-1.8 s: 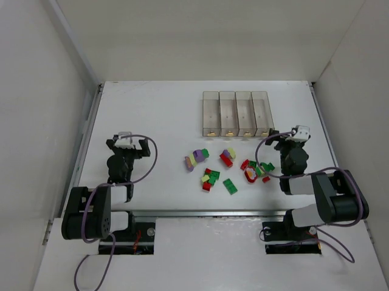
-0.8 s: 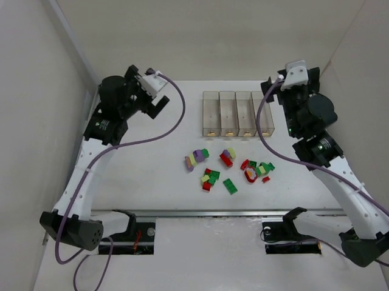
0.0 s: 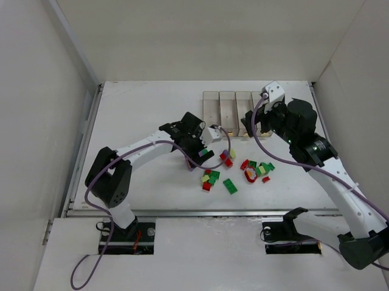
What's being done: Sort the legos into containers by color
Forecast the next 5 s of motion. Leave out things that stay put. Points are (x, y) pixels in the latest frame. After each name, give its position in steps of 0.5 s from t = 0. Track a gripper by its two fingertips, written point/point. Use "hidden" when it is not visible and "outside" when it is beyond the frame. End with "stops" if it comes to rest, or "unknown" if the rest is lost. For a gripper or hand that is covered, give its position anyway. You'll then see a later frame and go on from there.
small green rounded brick: (205, 153) hidden (201, 147) hidden hidden hidden hidden (212, 110) (209, 119) (208, 119) hidden
purple brick with blue picture: hidden hidden (195, 150) hidden hidden hidden hidden (184, 143) (179, 135) (182, 113) (186, 113)
lime curved brick: hidden hidden (188, 155) hidden (203, 138) (202, 138) hidden (179, 152) (176, 144) (182, 124) hidden
long purple brick with orange pattern: (188, 164) (188, 164) (185, 159) (192, 147) (199, 141) (199, 142) (199, 145) (179, 155) (174, 150) (182, 130) (187, 130)
robot's left gripper: (193, 147)/(201, 165) (197, 152)/(201, 160) (196, 154)/(199, 159) (196, 112)/(199, 119) (205, 124)/(208, 132) (205, 122)/(208, 130) (200, 126)/(204, 133) (178, 141)/(182, 146) (171, 133)/(176, 137) (175, 113)/(181, 116) (182, 113)/(188, 114)
robot's right gripper: (241, 118)/(261, 105) (240, 120)/(259, 106) (245, 113)/(266, 100) (238, 99)/(252, 86) (215, 121)/(222, 111) (210, 121)/(217, 117) (210, 122)/(214, 120) (211, 107)/(216, 108) (205, 108)/(216, 110) (206, 115)/(217, 110) (187, 129)/(196, 122)

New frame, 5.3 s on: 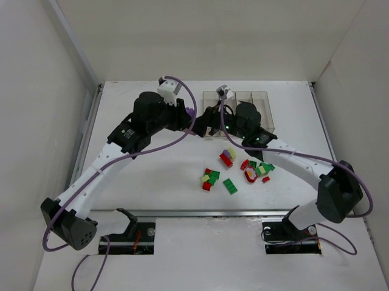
purple brick with blue picture: (189, 113) (191, 110) (200, 96) (228, 107) (229, 122) (230, 125) hidden hidden hidden (230, 125) (230, 125)
lime curved brick: hidden hidden (204, 135) (255, 117) (258, 116) (248, 107) (234, 122) (229, 126) stops
long purple brick with orange pattern: (190, 131) hidden (203, 141) hidden hidden hidden hidden hidden hidden hidden hidden
robot's left gripper: (184, 115)/(190, 117) (184, 112)/(191, 114) (193, 98)/(200, 100) (222, 107)/(227, 108) (222, 110)/(236, 116) (218, 108)/(221, 113) (215, 125)/(216, 140) (222, 125)/(222, 137) stops
robot's right gripper: (186, 124)/(194, 119) (184, 123)/(188, 121) (202, 138)/(206, 137) (254, 119)/(260, 121) (257, 118)/(264, 120) (245, 111)/(251, 109) (230, 127)/(232, 119) (225, 132)/(226, 123) stops

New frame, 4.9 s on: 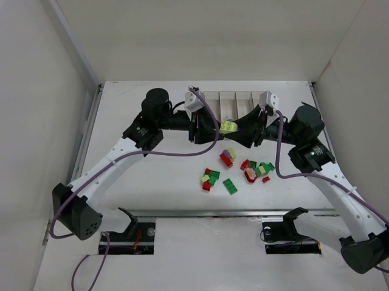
lime curved brick: (229, 127) (229, 127) (229, 130) (229, 127) (229, 124) (231, 113) hidden (243, 116) stops
long purple brick with orange pattern: hidden hidden hidden hidden hidden (223, 149) (216, 137) (215, 126) (224, 110) (227, 113) (227, 116)
robot's left gripper: (224, 128)/(224, 136) (224, 129)/(224, 135) (224, 131)/(224, 138) (223, 134)/(223, 140) (223, 133)/(223, 140) (215, 144)/(216, 150) (208, 134)/(211, 139) (208, 125)/(211, 129) (219, 108)/(223, 112) (222, 104)/(228, 109) (217, 101)/(227, 109)
robot's right gripper: (225, 134)/(226, 125) (224, 134)/(226, 126) (224, 136)/(228, 120) (223, 135)/(226, 122) (222, 134)/(224, 126) (227, 113)/(232, 107) (245, 108)/(252, 108) (241, 102)/(251, 103) (239, 95)/(254, 96) (246, 97)/(262, 98) (249, 94)/(266, 94)

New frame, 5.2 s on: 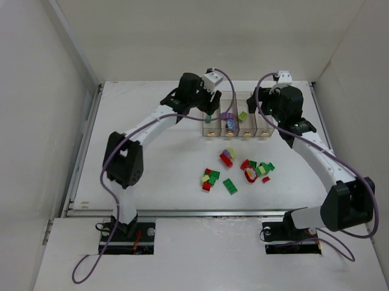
flat green plate: (230, 186) (230, 186) (232, 187) (238, 189) (236, 185) (226, 158) (215, 130) (208, 111) hidden (213, 113) (213, 113)
robot's left gripper: (209, 98)/(218, 106) (182, 139)/(191, 150) (167, 142)/(181, 154) (161, 140)/(177, 151) (160, 140)/(176, 152) (160, 142)/(176, 152) (156, 140)/(173, 150) (152, 138)/(170, 147) stops
robot's right gripper: (247, 100)/(264, 99) (222, 151)/(236, 148) (226, 182)/(240, 180) (224, 186)/(236, 183) (235, 194)/(241, 192) (226, 168)/(232, 167) (209, 110)/(215, 111) (202, 105)/(216, 104) (208, 143)/(214, 140) (219, 175)/(225, 172) (212, 179)/(224, 172)

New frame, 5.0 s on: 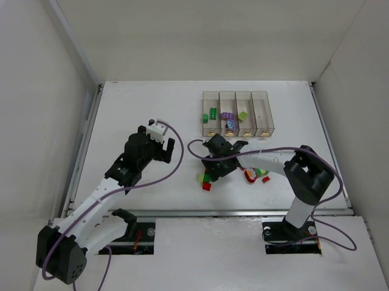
flat green plate: hidden hidden (199, 174) (202, 169) (203, 164) (202, 128) (212, 105) stops
tiny red brick: (207, 171) (203, 170) (198, 169) (199, 163) hidden (193, 169) (193, 169) (193, 169) (193, 169) (193, 169) hidden
robot's left gripper: (155, 138)/(172, 146) (154, 138)/(172, 146) (154, 138)/(172, 146) (154, 137)/(173, 145) (155, 137)/(173, 145) (154, 137)/(172, 145) (150, 138)/(169, 145) (144, 136)/(166, 143) (117, 141)/(142, 143) (110, 144)/(135, 145) (109, 144)/(134, 145)
robot's right gripper: (212, 179)/(224, 173) (210, 174)/(218, 169) (205, 177)/(210, 174) (203, 170)/(206, 169) (205, 174)/(206, 174) (200, 119)/(206, 119) (206, 105)/(223, 105) (200, 114)/(220, 105) (186, 166)/(200, 154) (190, 171)/(198, 165) (192, 170)/(195, 168)

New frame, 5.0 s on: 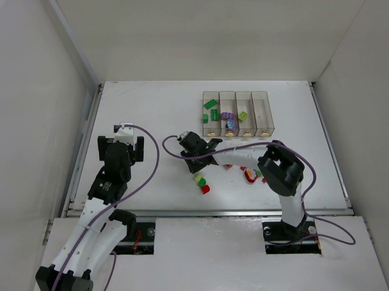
square red brick: (205, 189) (205, 189) (205, 189) (205, 189) hidden hidden hidden hidden hidden (258, 110) hidden
robot's left gripper: (109, 144)/(134, 145) (107, 142)/(133, 140) (123, 133)/(147, 137) (130, 124)/(153, 131) (135, 129)/(157, 139) (135, 131)/(157, 141) (135, 133)/(158, 142) (147, 133)/(164, 149) (175, 131)/(178, 153) (195, 146)/(185, 166) (205, 169)/(193, 185)
robot's right gripper: (192, 170)/(195, 168) (242, 104)/(246, 104) (260, 110)/(264, 111) (244, 108)/(261, 107) (198, 187)/(212, 173) (198, 198)/(211, 187) (202, 191)/(208, 186) (224, 130)/(231, 128) (257, 112)/(264, 113) (253, 105)/(272, 108) (222, 120)/(240, 117)

